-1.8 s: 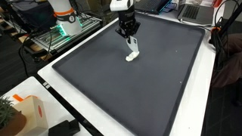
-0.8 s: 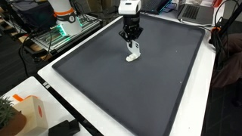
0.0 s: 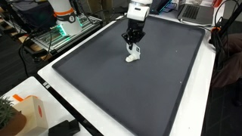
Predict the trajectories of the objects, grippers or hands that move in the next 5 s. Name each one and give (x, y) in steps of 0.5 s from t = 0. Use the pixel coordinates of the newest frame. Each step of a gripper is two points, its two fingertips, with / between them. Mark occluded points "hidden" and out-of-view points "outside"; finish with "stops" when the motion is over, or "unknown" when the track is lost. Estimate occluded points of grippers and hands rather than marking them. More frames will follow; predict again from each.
white dough lump: (133, 57) (132, 57) (131, 57) (127, 55) (123, 52) stops
white plastic dough scraper: (133, 50) (132, 49) (131, 48) (126, 44) (122, 40) (123, 31) (119, 14) (114, 6) (108, 1) hidden hidden
gripper: (131, 49)/(131, 49) (130, 50)/(131, 49) (128, 48)/(129, 48) (119, 43)/(120, 43) (115, 38)/(115, 37) (119, 29)/(119, 29) (116, 12)/(117, 12) (111, 6)/(111, 6) outside outside outside

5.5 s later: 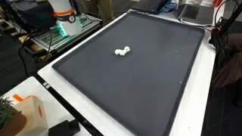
gripper: outside (87, 15)/(98, 8) (87, 16)/(99, 9) (96, 19)/(107, 11) (104, 24)/(116, 16) (108, 28)/(120, 20) (112, 29)/(125, 20) (115, 33)/(128, 24) (112, 37)/(125, 29) (112, 38)/(125, 30) (113, 42)/(125, 35)

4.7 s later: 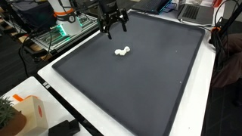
gripper: (111, 39)/(125, 32) (113, 43)/(126, 37) (116, 44)/(128, 37) (118, 41)/(131, 36) (120, 40)/(133, 34) (120, 34)/(132, 28) (122, 39)/(134, 32) (127, 46)/(139, 38) (125, 51)/(137, 44) (122, 51)/(134, 43) (123, 51)/(136, 44)

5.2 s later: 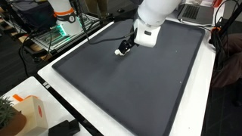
gripper: (123, 53)/(135, 46) (118, 58)/(132, 51) (119, 59)/(133, 53) (120, 59)/(134, 54) (121, 60)/(135, 55) (120, 59)/(134, 54) (117, 52)/(131, 45) (114, 42)/(128, 35) (113, 39)/(126, 32) (111, 43)/(124, 36) (112, 42)/(125, 35)

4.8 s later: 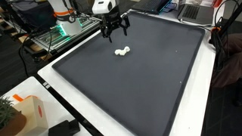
gripper: (112, 42)/(125, 35) (113, 42)/(127, 35) (115, 41)/(128, 33) (117, 36)/(132, 27) (122, 31)/(135, 22) (116, 19)/(129, 10) (112, 8)/outside outside outside outside outside

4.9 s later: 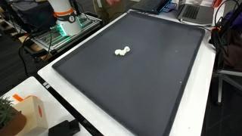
white plastic dough scraper: hidden hidden hidden (111, 1) (112, 4) (113, 7) (114, 9) (114, 12) (115, 14) (117, 16) (122, 24)
gripper: outside outside outside (100, 8)/(101, 8) (102, 19)/(103, 18) (107, 13)/(108, 13) (114, 12)/(115, 12) (115, 12)/(115, 12) (114, 15)/(114, 14) (115, 16)/(116, 16) (122, 24)/(122, 24)

